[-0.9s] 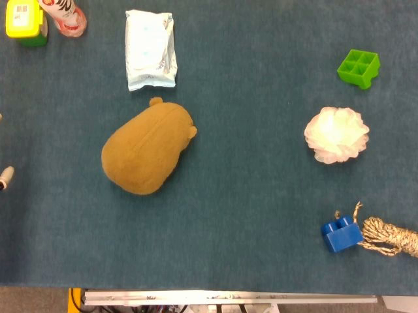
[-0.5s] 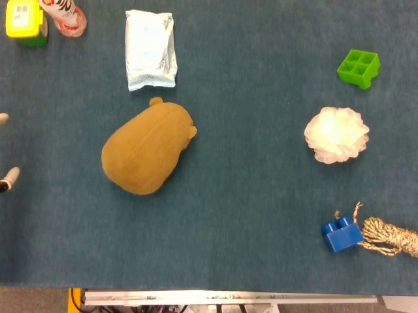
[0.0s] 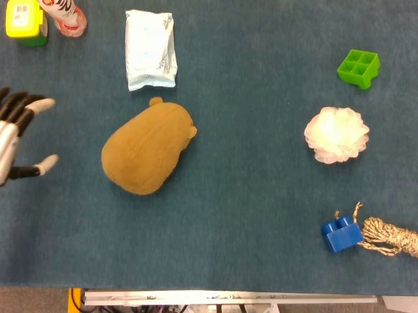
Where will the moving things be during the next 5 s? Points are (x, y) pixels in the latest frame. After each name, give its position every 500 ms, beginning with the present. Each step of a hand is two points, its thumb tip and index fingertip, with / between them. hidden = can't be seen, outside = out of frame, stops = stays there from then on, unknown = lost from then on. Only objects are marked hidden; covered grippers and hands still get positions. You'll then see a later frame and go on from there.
brown plush toy: (148, 147) (148, 147) (148, 147) (148, 147) (144, 149) (142, 151) (144, 151) (144, 151) (144, 151) (135, 156) (141, 155)
five-fingered robot hand: (57, 157)/(54, 102) (125, 150)/(127, 99) (162, 142)/(162, 101) (187, 140)/(187, 105) (187, 145)/(185, 112) (183, 145)/(180, 115) (198, 145)/(195, 113) (198, 148)/(195, 116) (193, 152)/(188, 121) (188, 155)/(180, 127) (206, 153)/(197, 123)

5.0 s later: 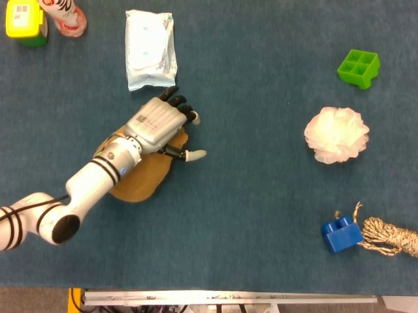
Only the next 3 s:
brown plush toy: (141, 155) (138, 156) (137, 159) (140, 156) (132, 164) stops
five-fingered robot hand: (206, 153)/(197, 123) (198, 153)/(186, 126) (196, 155)/(182, 128) (201, 152)/(185, 125) (191, 153)/(174, 127) (189, 149)/(176, 117) (130, 128)/(114, 84)

